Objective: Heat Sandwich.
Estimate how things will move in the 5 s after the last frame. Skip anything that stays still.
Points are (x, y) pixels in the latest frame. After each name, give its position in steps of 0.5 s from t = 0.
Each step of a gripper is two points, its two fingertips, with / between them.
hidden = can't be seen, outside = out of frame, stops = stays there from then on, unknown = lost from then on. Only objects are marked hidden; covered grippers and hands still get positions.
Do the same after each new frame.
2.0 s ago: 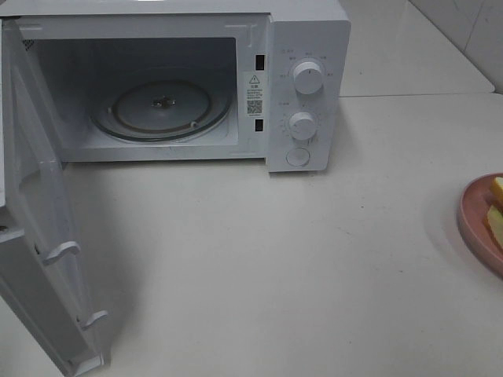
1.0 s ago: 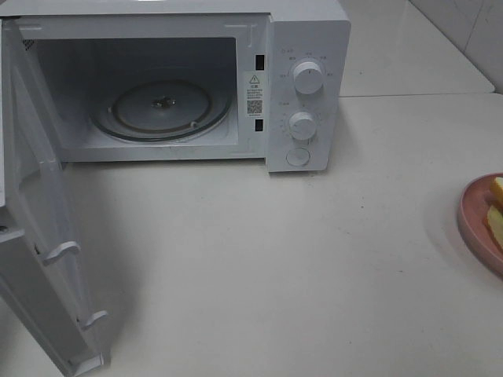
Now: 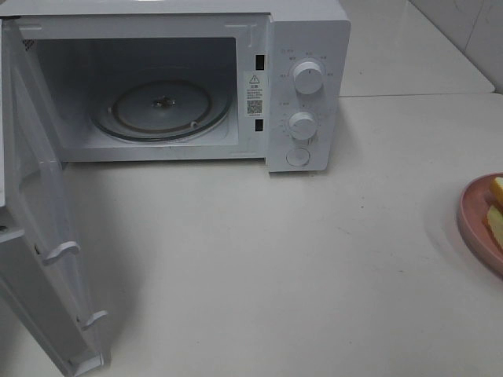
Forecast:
white microwave door: (33, 188) (70, 172) (94, 159) (115, 142) (135, 122) (141, 103) (142, 101) stops
left gripper: outside (19, 148)/(3, 122) (49, 148)/(30, 120) (107, 154)/(33, 108) (178, 166)/(16, 90) (167, 174)/(89, 49) (170, 167)/(130, 54) (171, 164)/(138, 52) (173, 161)/(146, 50) (173, 160)/(148, 50) (181, 168)/(101, 55)

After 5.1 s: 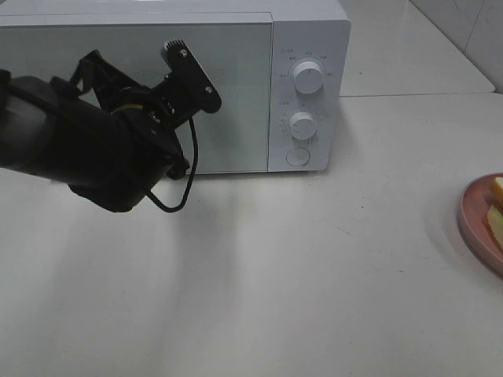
left gripper: (183, 170)/(89, 56) (232, 132)/(184, 83) (250, 171)/(241, 131) (244, 190)/(240, 154) (234, 200)/(227, 169) (101, 161)/(67, 134) outside outside outside outside outside

